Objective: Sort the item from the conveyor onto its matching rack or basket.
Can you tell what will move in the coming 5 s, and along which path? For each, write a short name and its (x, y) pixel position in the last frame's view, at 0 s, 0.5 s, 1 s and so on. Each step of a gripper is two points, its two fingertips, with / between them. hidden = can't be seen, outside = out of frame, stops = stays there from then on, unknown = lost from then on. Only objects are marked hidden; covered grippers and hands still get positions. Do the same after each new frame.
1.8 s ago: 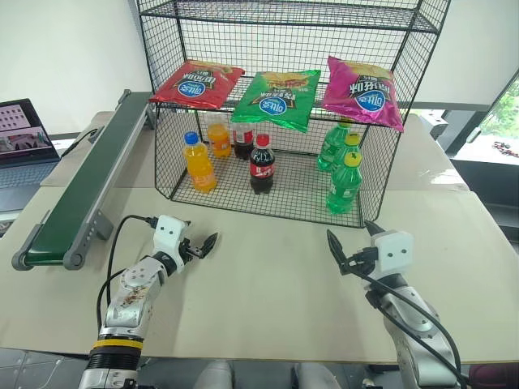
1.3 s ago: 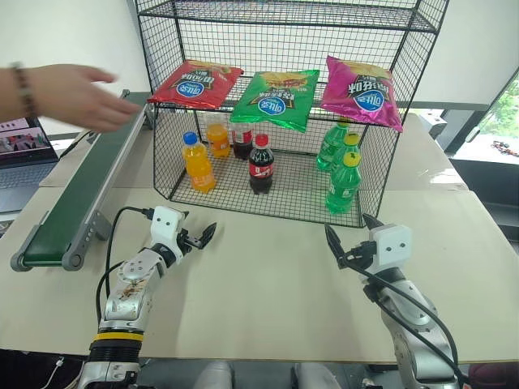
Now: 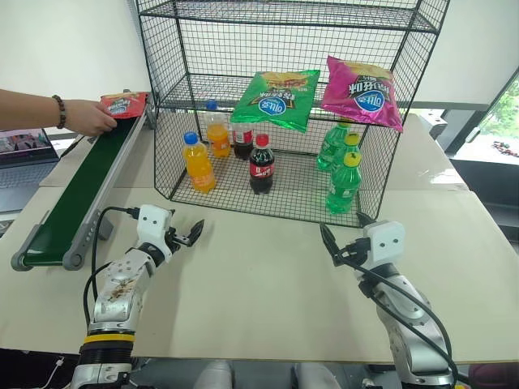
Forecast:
red chip bag: (123, 105) (107, 127) (93, 149) (76, 175) (56, 206) (37, 237) (36, 204) (115, 105) (187, 47) (190, 75) (186, 77)
left gripper: (174, 210)/(204, 220) (112, 226)/(136, 242) (37, 246)/(55, 270) (13, 253)/(30, 279) (21, 249)/(39, 276) (6, 257)/(16, 278) (22, 201)/(28, 220) (107, 83)/(110, 104) (177, 15)/(179, 36) (176, 64)/(181, 76) (177, 62)/(181, 76)
right gripper: (320, 224)/(357, 213) (288, 227)/(313, 202) (249, 231)/(260, 190) (232, 232)/(236, 183) (230, 230)/(233, 180) (229, 229)/(232, 178) (226, 213)/(235, 164) (240, 165)/(266, 122) (258, 135)/(297, 97) stops

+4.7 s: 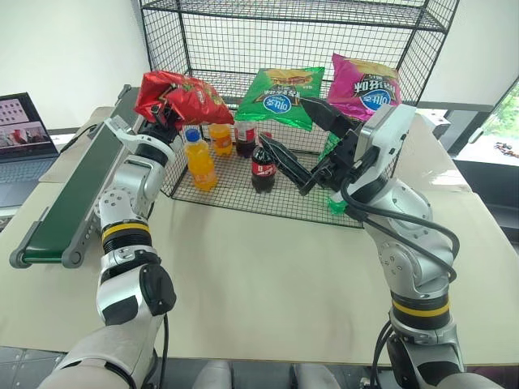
red chip bag: (181, 99) (190, 63) (185, 59) (183, 92) (187, 102) (203, 82) (194, 78) (194, 81) (199, 83) stops
left gripper: (165, 104)/(172, 110) (186, 34)/(187, 53) (182, 40)/(185, 56) (173, 83)/(178, 97) (177, 101)/(182, 113) (207, 79)/(205, 92) (182, 69)/(187, 82) (183, 72)/(187, 85) (195, 75)/(195, 87) (195, 74)/(197, 89) (186, 75)/(191, 105)
right gripper: (259, 135)/(300, 99) (259, 135)/(298, 100) (259, 130)/(299, 93) (260, 130)/(300, 94) (259, 130)/(300, 94) (260, 130)/(302, 93) (260, 129)/(302, 92) (261, 126)/(303, 90) (262, 126)/(304, 90) (262, 126)/(304, 89) (263, 130)/(304, 95)

